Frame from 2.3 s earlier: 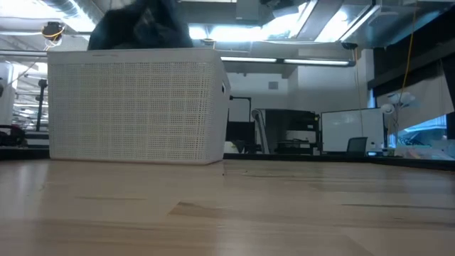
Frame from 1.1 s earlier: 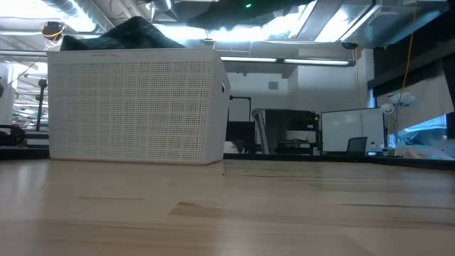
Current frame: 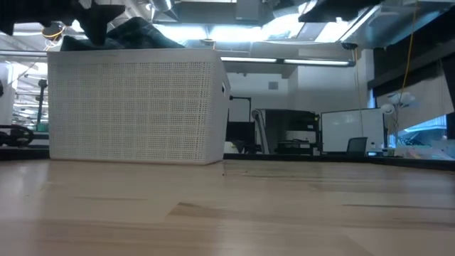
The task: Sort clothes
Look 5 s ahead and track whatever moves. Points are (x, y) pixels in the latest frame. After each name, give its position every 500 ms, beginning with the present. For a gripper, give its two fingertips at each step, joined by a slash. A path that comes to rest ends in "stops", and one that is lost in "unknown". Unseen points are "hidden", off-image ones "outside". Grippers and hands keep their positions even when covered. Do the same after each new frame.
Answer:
white perforated basket: (138, 107) (138, 107) (138, 107) (138, 107) (139, 106) (131, 104) (123, 101) (125, 102) (131, 105) (136, 107) (136, 107)
dark plaid garment: (127, 47) (127, 47) (127, 47) (127, 47) (128, 45) (120, 41) (113, 38) (116, 42) (123, 51) (130, 58) (130, 58)
left gripper: (125, 8)/(100, 46) (118, 15)/(91, 53) (115, 14)/(86, 54) (112, 13)/(86, 54) (104, 8)/(87, 52) (93, 14)/(85, 42) (79, 19)/(72, 27) (78, 24)/(70, 26) (92, 34)/(88, 37) (104, 43)/(103, 47) (107, 43)/(106, 47)
right gripper: (299, 18)/(300, 21) (320, 33)/(322, 37) (329, 56)/(330, 59) (335, 72)/(336, 76) (335, 74)/(335, 77) (335, 80)/(335, 84) (335, 86)/(336, 90) (335, 86)/(336, 90) (335, 86)/(336, 91) (336, 87)/(336, 91) (343, 82)/(343, 86)

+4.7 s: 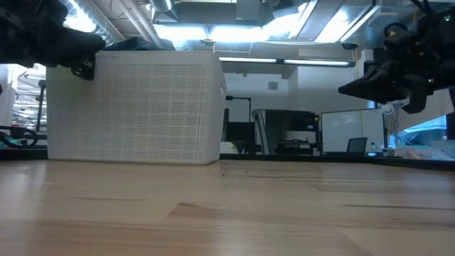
right gripper: (338, 88)/(339, 92) (346, 78)/(347, 81) stops

